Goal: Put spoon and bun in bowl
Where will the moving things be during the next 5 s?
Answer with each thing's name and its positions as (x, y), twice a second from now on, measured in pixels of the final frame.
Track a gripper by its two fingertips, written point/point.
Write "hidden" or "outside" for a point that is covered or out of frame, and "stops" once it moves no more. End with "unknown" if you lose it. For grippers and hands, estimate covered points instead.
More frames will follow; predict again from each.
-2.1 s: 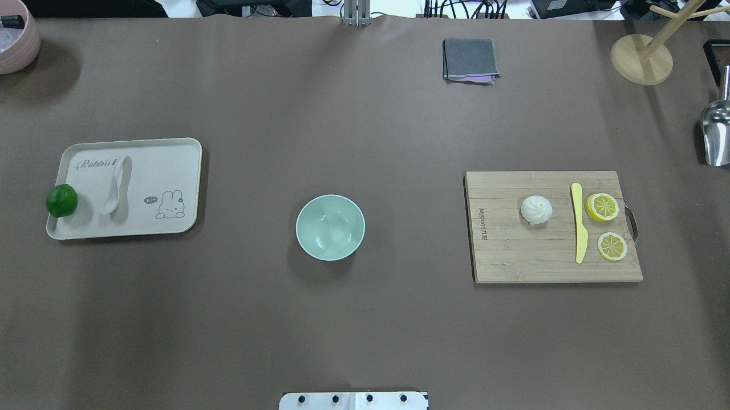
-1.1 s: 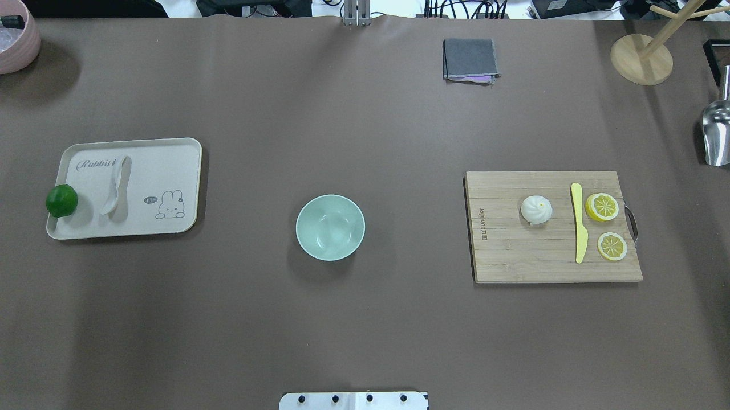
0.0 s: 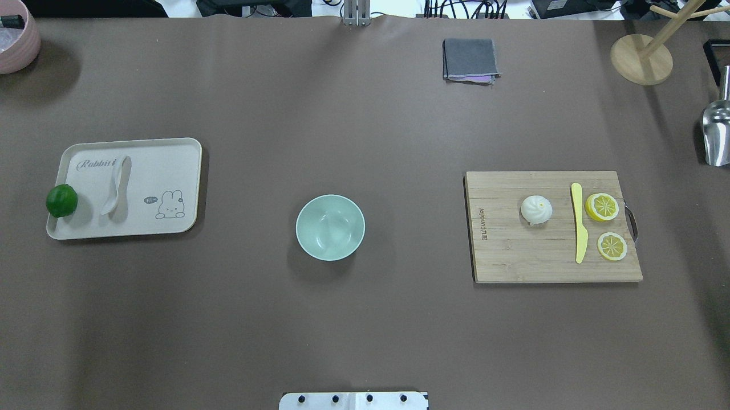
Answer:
white ceramic spoon: (113, 188) (113, 188) (113, 188) (113, 188) (113, 188) (114, 188) (117, 187) (122, 187) (202, 197) (282, 206) (324, 213)
robot's left gripper: outside outside outside (21, 175)/(56, 177) (91, 167)/(123, 169) (100, 172)/(125, 174) (114, 175)/(117, 175) (148, 163)/(150, 163) (256, 154)/(258, 154) (306, 174)/(308, 174) (325, 188)/(331, 187)
robot's right gripper: outside outside (713, 172)/outside (609, 169)/(647, 167) (557, 182)/(595, 180) (544, 185)/(581, 183) (541, 184)/(578, 182) (537, 181)/(573, 179) (526, 184)/(563, 181) (518, 191)/(552, 188) (518, 194)/(552, 190)

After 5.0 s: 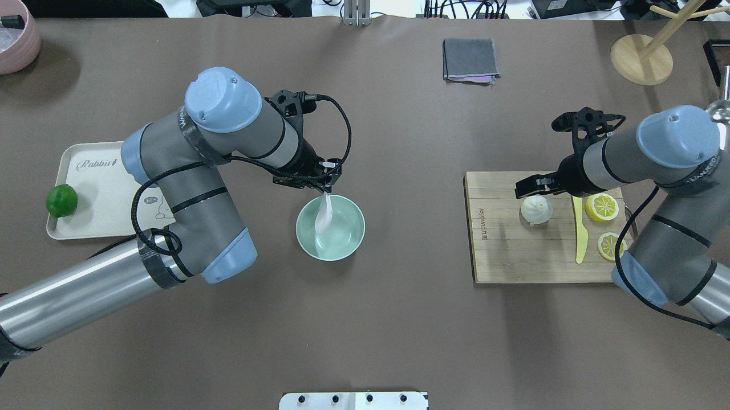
white steamed bun: (536, 210) (535, 210) (528, 211) (468, 203) (361, 225) (331, 239) stops
robot's left gripper: (325, 188)/(332, 187) (308, 188)/(344, 184) (308, 183)/(344, 177) (222, 153)/(262, 147) (87, 138)/(123, 141) (62, 135)/(98, 140) outside/(37, 127) outside outside outside outside
robot's right gripper: (518, 194)/(552, 190) (521, 203)/(542, 200) (524, 205)/(528, 204) (469, 190)/(473, 190) (362, 215)/(366, 216) (314, 223)/(334, 227) (364, 208)/(408, 212) (513, 164)/(555, 159) (666, 164)/(707, 152) outside outside

